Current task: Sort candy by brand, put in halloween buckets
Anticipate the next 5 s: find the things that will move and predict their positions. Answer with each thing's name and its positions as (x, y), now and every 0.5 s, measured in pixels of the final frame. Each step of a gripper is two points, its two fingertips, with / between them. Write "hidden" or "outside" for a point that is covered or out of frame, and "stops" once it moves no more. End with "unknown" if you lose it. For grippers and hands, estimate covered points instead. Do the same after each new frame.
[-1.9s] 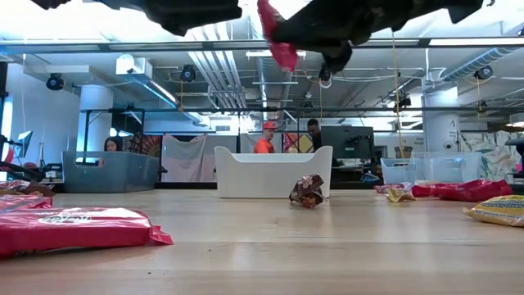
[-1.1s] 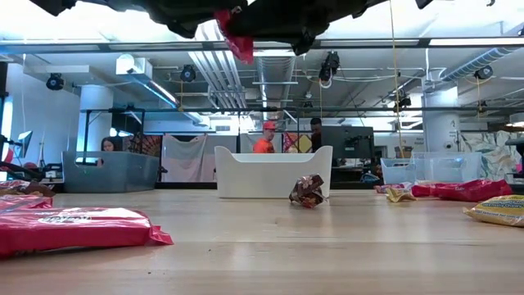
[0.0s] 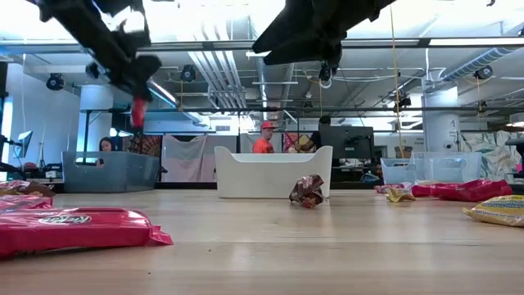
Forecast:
red candy bar pack: (139, 107) (120, 134) hidden hidden hidden hidden hidden hidden hidden hidden hidden
small yellow candy packet: (400, 195) (400, 195) (400, 195) (400, 195) (400, 195) (400, 195) (406, 179) (412, 163) (418, 147) (427, 183) (427, 183)
robot's left gripper: (148, 101)/(150, 101) (125, 132)/(129, 133) (132, 127)/(142, 130) (169, 81)/(170, 76) (174, 51)/(172, 44) (176, 54)/(173, 48) (179, 58)/(177, 52) (190, 59)/(189, 53) (192, 54)/(192, 48) (193, 59)/(192, 52) (171, 64)/(163, 49)
robot's right gripper: (256, 50)/(265, 60) (255, 52)/(264, 63) (267, 76)/(279, 88) (356, 128)/(372, 133) (400, 161)/(392, 158) (409, 193)/(396, 187) (404, 198)/(403, 197) (410, 132)/(411, 131) (417, 143)/(419, 142) (411, 149)/(419, 144) (365, 134)/(376, 132)

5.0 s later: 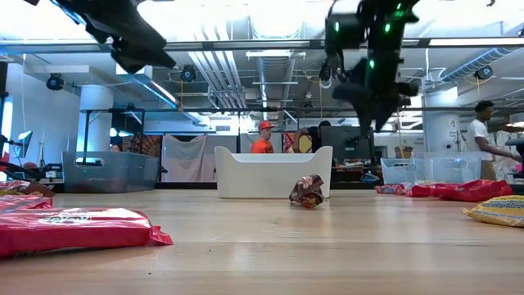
brown candy packet: (25, 190) (25, 190) (25, 190) (24, 190) (26, 183) (81, 147) (209, 83) (243, 116) (260, 138) (277, 174) (277, 174)
robot's left gripper: (171, 64)/(163, 49) (102, 111)/(96, 101) (29, 170)/(16, 173) (34, 190)/(18, 198) (33, 196)/(31, 197) (101, 143)/(100, 143) (245, 46)/(245, 46) (261, 103)/(261, 103) (274, 121)/(275, 123) (268, 119)/(271, 124) (245, 89)/(246, 90)
robot's right gripper: (365, 134)/(376, 132) (329, 102)/(338, 104) (324, 99)/(333, 102) (323, 102)/(332, 104) (321, 101)/(331, 104) (322, 102)/(331, 104) (331, 115)/(341, 117) (331, 114)/(340, 115) (329, 113)/(339, 115) (330, 114)/(339, 116) (355, 110)/(364, 122)

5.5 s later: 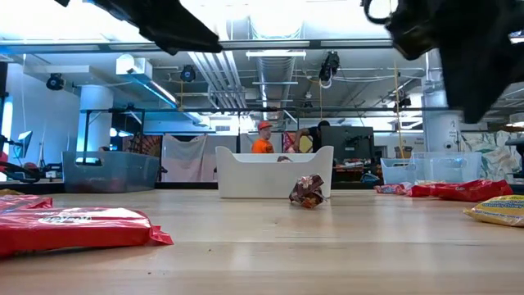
yellow printed candy packet: (501, 211) (502, 211) (490, 203) (432, 159) (409, 142) (408, 143) (410, 154) (425, 174) (434, 184) stops
robot's left gripper: (219, 48)/(216, 41) (216, 44)/(212, 36) (214, 50)/(210, 43) (215, 50)/(210, 42) (224, 22)/(220, 10) (221, 30)/(217, 20) (219, 34)/(216, 26) (214, 35)/(212, 28) (180, 17)/(175, 8) (171, 10)/(165, 0) (171, 16)/(165, 7)
robot's right gripper: (461, 104)/(476, 119) (500, 172)/(516, 178) outside (498, 180)/(499, 181) (374, 122)/(375, 122) (405, 138)/(406, 138) (416, 155)/(417, 154) (409, 157)/(417, 152) (360, 146)/(366, 145) (366, 163)/(368, 160) (380, 180)/(381, 176)

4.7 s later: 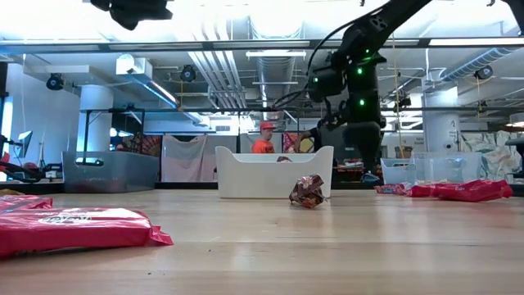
small pink candy packet: (387, 189) (387, 189) (387, 189) (383, 173) (382, 142) (405, 144) hidden hidden hidden hidden hidden
red candy bar pack: (473, 191) (473, 191) (473, 191) (473, 191) (473, 191) (473, 191) (473, 191) (473, 191) (460, 179) (443, 165) (427, 151)
robot's left gripper: (171, 15)/(165, 6) (171, 17)/(165, 8) (171, 16)/(165, 7) (171, 16)/(165, 7) (171, 17)/(165, 7) (169, 26)/(163, 17) (169, 27)/(163, 17) (170, 25)/(164, 15) (170, 24)/(165, 14) (170, 23)/(165, 14) (171, 16)/(163, 4)
robot's right gripper: (370, 170)/(372, 166) (387, 184)/(389, 180) (386, 193)/(388, 189) (384, 186)/(384, 185) (379, 132)/(379, 131) (404, 144)/(407, 142) (394, 143)/(402, 139) (406, 136)/(412, 136) (479, 179)/(486, 174) (473, 194)/(475, 193) (431, 155)/(431, 155)

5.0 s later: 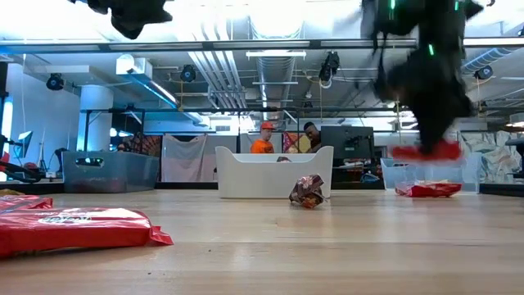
red candy bar pack: (427, 151) hidden hidden hidden hidden hidden (189, 76) (132, 119) (116, 138) hidden hidden
robot's left gripper: (171, 16)/(163, 4) outside outside outside outside outside (168, 71)/(168, 71) (125, 111)/(125, 111) (112, 126)/(116, 129) (122, 119)/(131, 124) (162, 69)/(163, 69)
robot's right gripper: (431, 155)/(431, 155) (291, 17)/(291, 19) outside outside outside outside/(254, 8) (265, 50)/(269, 66) (264, 60)/(270, 73) (266, 64)/(272, 76) (273, 74)/(280, 88) (288, 104)/(300, 116)

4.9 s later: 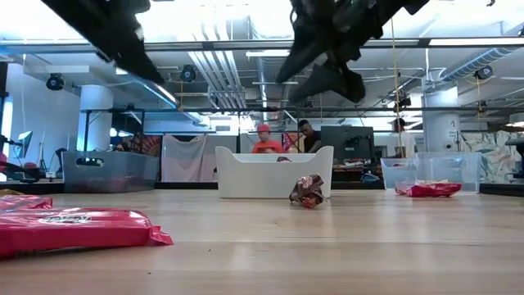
crumpled brown candy packet: (308, 191) (309, 191) (310, 192) (293, 172) (276, 153) (262, 137) hidden hidden hidden hidden hidden
yellow candy packet: (5, 196) (5, 196) (5, 196) (5, 196) (5, 196) (5, 196) (5, 196) (5, 196) (9, 192) (17, 186) (21, 183)
robot's left gripper: (160, 82)/(163, 83) (155, 51)/(152, 49) (150, 69)/(147, 69) (151, 67)/(149, 68) (154, 66)/(152, 66) (147, 74)/(139, 69) (83, 104)/(69, 88) outside outside outside (64, 138)/(63, 137)
robot's right gripper: (278, 84)/(289, 99) (306, 153)/(322, 157) (307, 188)/(325, 189) (312, 174)/(313, 174) (278, 79)/(278, 79) (265, 114)/(271, 115) (273, 110)/(283, 112) (286, 106)/(295, 109) (290, 111)/(299, 113) (289, 111)/(298, 113) (279, 113)/(286, 115)

